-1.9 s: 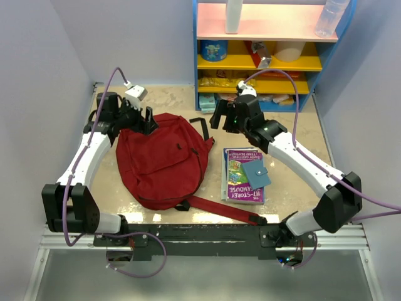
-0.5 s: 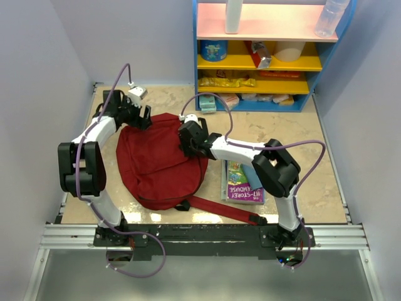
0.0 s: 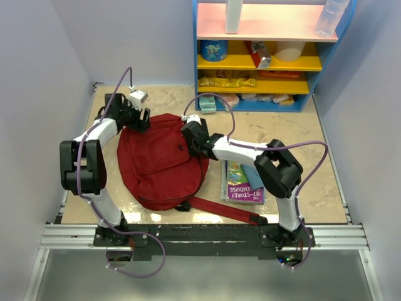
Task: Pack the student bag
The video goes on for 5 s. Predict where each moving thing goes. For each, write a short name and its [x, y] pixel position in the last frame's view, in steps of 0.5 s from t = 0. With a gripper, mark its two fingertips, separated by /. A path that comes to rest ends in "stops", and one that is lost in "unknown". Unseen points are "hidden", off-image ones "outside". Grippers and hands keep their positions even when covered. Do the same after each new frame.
red backpack: [164, 162] [164, 162] [149, 159] [148, 161] [148, 161] [148, 161] [149, 161] [148, 161] [144, 159] stops
robot's left gripper: [138, 121]/[151, 126] [143, 126]/[143, 126] [119, 129]/[119, 129] [134, 106]/[150, 118] [159, 122]/[167, 135] [166, 115]/[173, 130] [175, 125]/[175, 126] [168, 123]/[168, 123] [149, 117]/[149, 117] [143, 113]/[143, 113] [138, 108]/[149, 120]
robot's right gripper: [192, 149]/[194, 149] [194, 148]/[194, 148] [186, 133]/[186, 133] [184, 136]/[184, 136] [183, 136]/[183, 136] [180, 136]/[180, 136] [179, 135]/[179, 135] [188, 136]/[188, 136] [192, 135]/[192, 135] [196, 144]/[196, 144] [194, 146]/[194, 146]

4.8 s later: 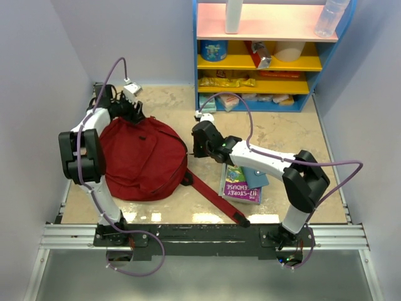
red backpack: [142, 160] [141, 160] [140, 161] [141, 160] [144, 157] [148, 152] stops
robot's left gripper: [136, 111]/[145, 118] [160, 115]/[163, 132] [182, 128]/[181, 143] [183, 143]/[183, 143] [186, 130]/[186, 130] [189, 126]/[189, 126] [186, 123]/[186, 123] [186, 123]/[186, 123] [185, 123]/[185, 123] [178, 113]/[186, 123] [173, 121]/[182, 134]
robot's right gripper: [195, 149]/[195, 149] [193, 145]/[193, 145] [193, 145]/[193, 145] [192, 145]/[192, 145] [192, 145]/[192, 145] [188, 147]/[188, 147] [171, 165]/[171, 165] [162, 186]/[162, 186] [145, 185]/[145, 185] [151, 187]/[164, 181] [175, 155]/[187, 153]

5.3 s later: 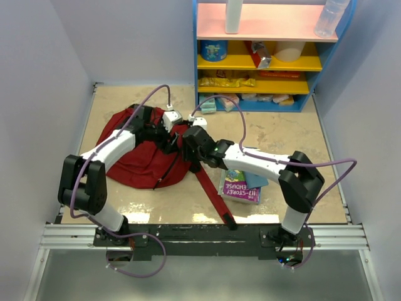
robot's left gripper: [172, 140]/[180, 150] [173, 146]/[181, 157] [179, 154]/[182, 158] [176, 149]/[176, 149] [175, 150]/[175, 150] [175, 154]/[180, 160] [173, 160]/[177, 167] [170, 168]/[173, 174] [171, 172]/[172, 173] [168, 165]/[170, 169] [159, 172]/[161, 178]
robot's right gripper: [183, 154]/[192, 153] [185, 148]/[195, 147] [190, 144]/[200, 144] [195, 149]/[197, 149] [194, 154]/[201, 154] [190, 157]/[196, 157] [184, 161]/[191, 161] [184, 158]/[192, 158] [190, 166]/[191, 166] [188, 164]/[196, 164] [176, 165]/[178, 165]

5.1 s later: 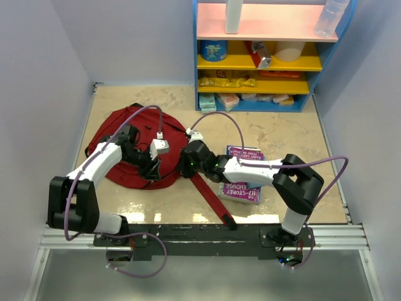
robot's left gripper: [160, 174]/[161, 180] [161, 177]/[162, 181] [162, 173]/[162, 173] [155, 165]/[155, 165] [151, 164]/[151, 164] [150, 167]/[150, 167] [150, 168]/[150, 168] [151, 168]/[151, 168] [151, 168]/[151, 168] [153, 161]/[157, 172] [167, 152]/[174, 164]
robot's right gripper: [176, 167]/[177, 167] [181, 172]/[181, 172] [183, 175]/[183, 175] [178, 160]/[179, 160] [170, 161]/[172, 160] [170, 148]/[177, 148] [171, 147]/[179, 147] [171, 145]/[179, 145] [172, 145]/[177, 146] [173, 146]/[173, 146] [167, 145]/[167, 145]

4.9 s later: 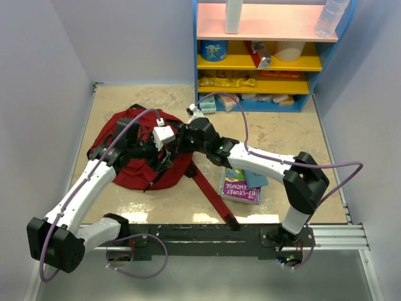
red backpack: [145, 150] [145, 150] [145, 150] [145, 150] [145, 150] [147, 152] [149, 155] [149, 156] [149, 157] [148, 159] [148, 162]
robot's left gripper: [167, 152]/[173, 165] [166, 159]/[166, 159] [157, 156]/[157, 156] [160, 156]/[160, 156] [160, 154]/[160, 154] [165, 153]/[165, 153] [166, 156]/[166, 156] [165, 156]/[165, 156] [152, 143]/[152, 143] [144, 139]/[144, 139] [148, 141]/[148, 141]
robot's right gripper: [167, 145]/[167, 145] [166, 146]/[166, 146] [171, 144]/[177, 144] [163, 162]/[171, 158] [177, 177]/[188, 171] [166, 193]/[173, 177] [162, 196]/[164, 182] [166, 190]/[166, 190] [172, 196]/[172, 196] [173, 198]/[173, 198] [171, 201]/[181, 190]

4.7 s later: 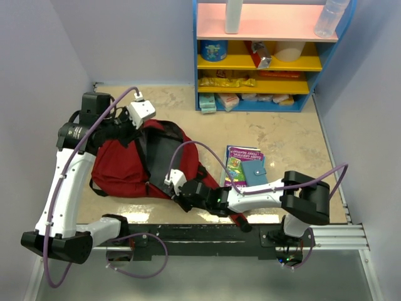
small blue wallet: [254, 174] [254, 174] [254, 174] [254, 174] [254, 173] [254, 172] [252, 170] [244, 149] [192, 159] [172, 168] [161, 162]
robot's left gripper: [143, 134]/[143, 134] [150, 155]/[150, 155] [153, 153]/[153, 153] [154, 153]/[154, 153] [155, 154]/[155, 154] [156, 154]/[156, 154] [155, 154]/[155, 154] [155, 154]/[155, 154] [150, 143]/[150, 143] [148, 137]/[148, 137] [149, 138]/[149, 138]
robot's right gripper: [174, 200]/[174, 200] [174, 156]/[193, 148] [236, 157]/[257, 163] [253, 174]/[272, 185] [253, 176]/[268, 189] [253, 173]/[263, 184] [259, 174]/[259, 175] [254, 154]/[254, 154] [198, 156]/[199, 156] [178, 166]/[178, 166] [169, 158]/[169, 158]

